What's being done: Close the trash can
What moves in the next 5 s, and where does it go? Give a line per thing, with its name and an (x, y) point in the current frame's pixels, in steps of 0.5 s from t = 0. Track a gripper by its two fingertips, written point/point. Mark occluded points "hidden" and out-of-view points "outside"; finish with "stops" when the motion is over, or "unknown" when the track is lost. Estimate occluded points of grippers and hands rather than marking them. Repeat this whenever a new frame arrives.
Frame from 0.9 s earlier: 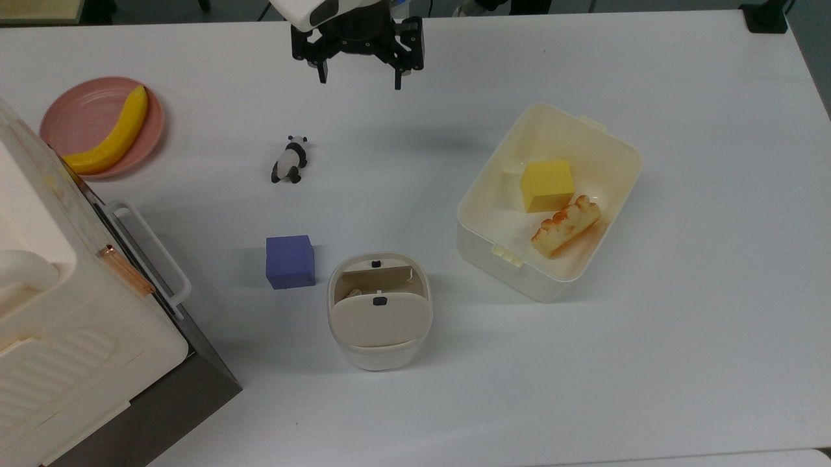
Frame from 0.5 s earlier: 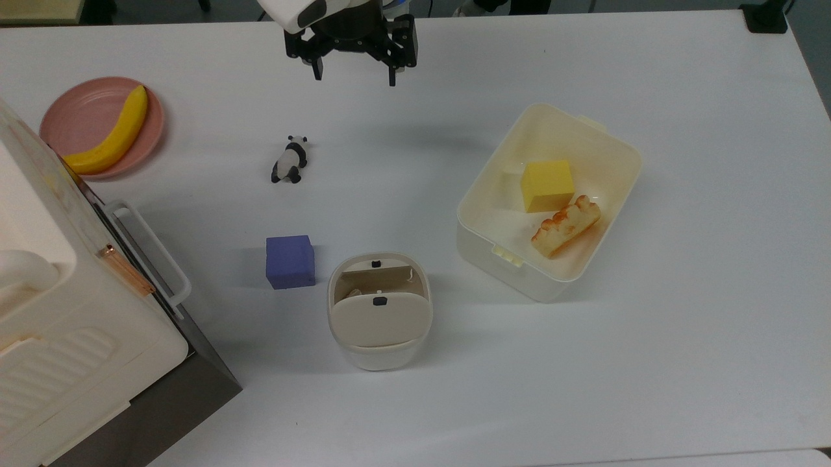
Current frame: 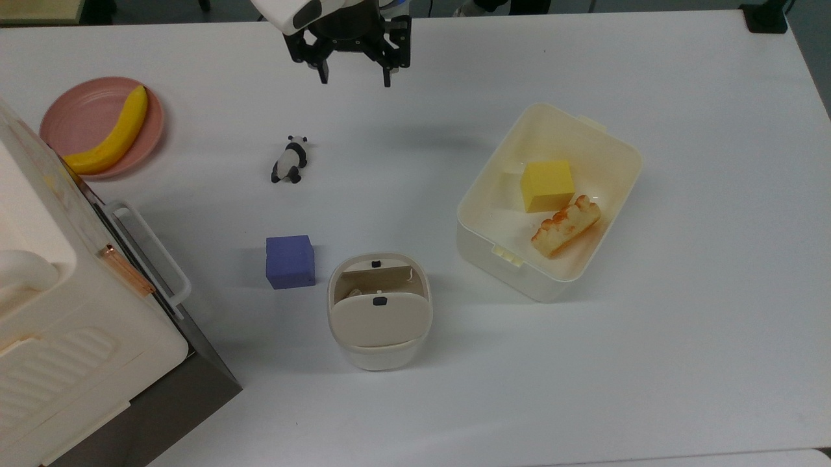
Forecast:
gripper: (329, 79)/(388, 82) (371, 100)/(374, 99) (372, 196)/(373, 196) (344, 289)/(345, 289) (359, 326)/(360, 326) (361, 302)/(362, 302) (369, 290)/(370, 290) (374, 290)/(374, 290) (379, 289)/(380, 289) (370, 240)/(371, 240) (330, 42)/(387, 41)

